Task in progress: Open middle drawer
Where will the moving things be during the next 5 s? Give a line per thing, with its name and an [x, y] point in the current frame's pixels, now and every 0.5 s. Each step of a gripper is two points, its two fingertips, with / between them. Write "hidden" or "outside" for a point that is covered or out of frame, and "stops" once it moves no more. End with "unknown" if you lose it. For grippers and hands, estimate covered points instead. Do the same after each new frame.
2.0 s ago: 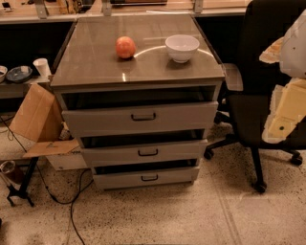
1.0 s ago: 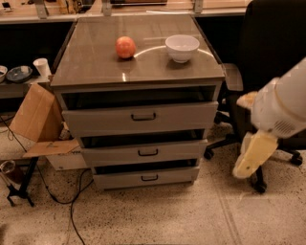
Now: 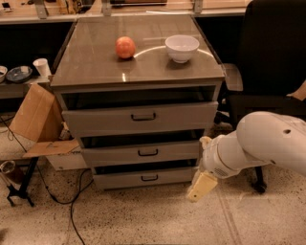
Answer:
robot gripper: [201, 139]/[191, 199] [198, 137]/[188, 196] [190, 131]/[180, 186] [183, 134]/[175, 183] [179, 140]/[172, 183] [172, 139]/[165, 178] [165, 138]/[159, 173] [160, 137]/[154, 170] [158, 136]/[153, 169] [159, 139]/[154, 171] [161, 142]/[155, 172]

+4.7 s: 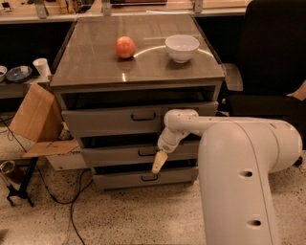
gray drawer with black handle: [144, 146] [144, 147] [145, 150] [145, 155] [145, 162] [146, 162] [146, 163] stops
robot gripper: [160, 140]/[154, 172] [161, 143]/[156, 172] [162, 148]/[159, 167] [163, 155]/[162, 166] [165, 166]/[165, 178] [167, 167]/[167, 179] [169, 166]/[167, 185] [179, 164]/[175, 197] [187, 165]/[186, 208] [183, 166]/[185, 200] [182, 169]/[183, 191]

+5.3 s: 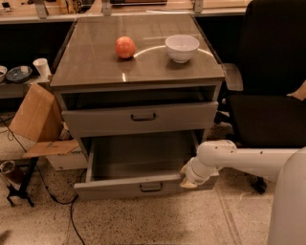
gray drawer with black handle: [146, 167] [146, 171] [146, 172] [147, 174] [147, 175] [147, 176] [147, 178] [147, 179] [147, 181] [147, 183] [147, 185]
robot gripper: [181, 172]/[182, 185] [183, 180]/[184, 192] [184, 182]/[185, 193] [186, 185]/[187, 196] [193, 185]/[197, 223] [196, 187]/[204, 235] [196, 190]/[199, 223] [196, 193]/[198, 216] [196, 194]/[201, 220] [198, 193]/[206, 232] [199, 193]/[211, 243]

